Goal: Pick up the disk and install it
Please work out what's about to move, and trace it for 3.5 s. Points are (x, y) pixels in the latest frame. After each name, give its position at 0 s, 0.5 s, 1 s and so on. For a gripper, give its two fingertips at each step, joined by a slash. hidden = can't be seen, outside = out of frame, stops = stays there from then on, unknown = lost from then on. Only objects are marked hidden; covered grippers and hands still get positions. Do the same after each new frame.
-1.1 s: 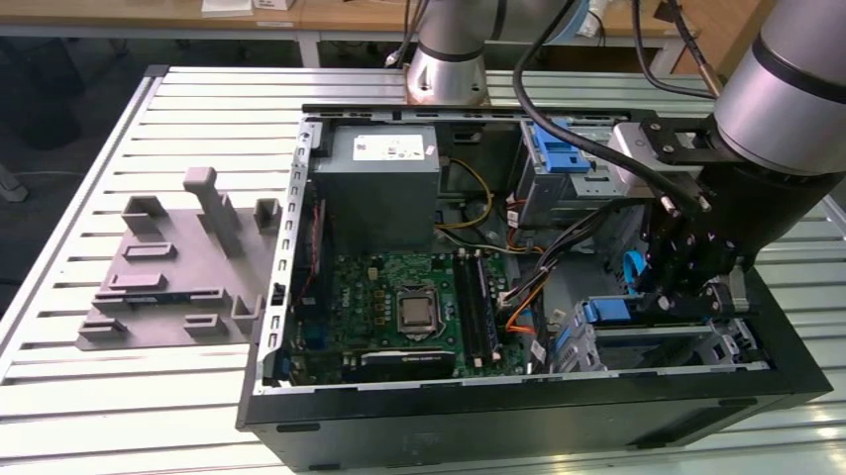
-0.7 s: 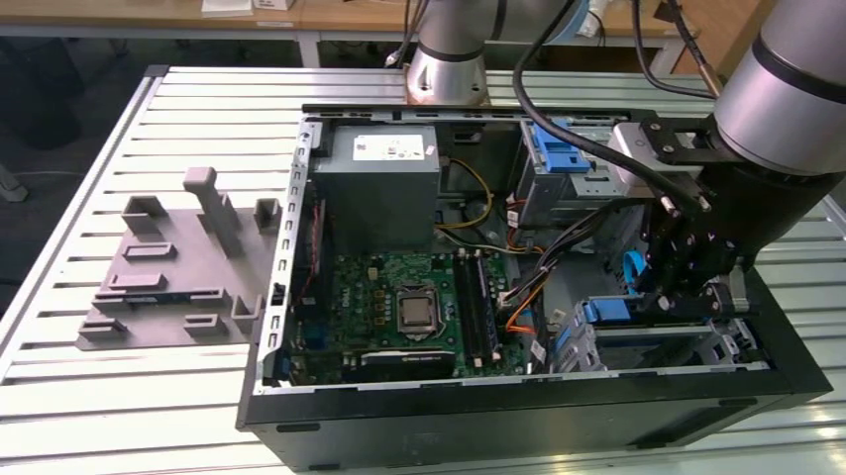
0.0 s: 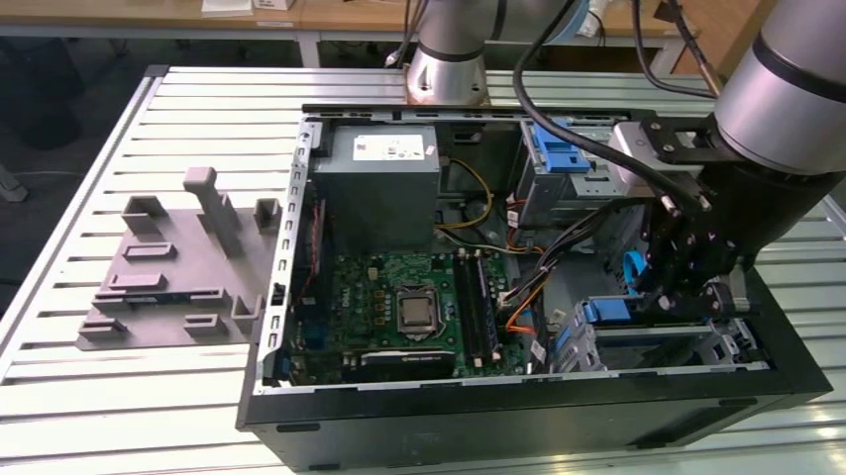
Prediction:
gripper: (646, 286)/(654, 307) (647, 285)/(655, 306) (648, 284)/(656, 305) (649, 283)/(657, 303) (651, 280)/(659, 301) (654, 277)/(662, 298) (656, 274)/(665, 294) (660, 283)/(661, 284)

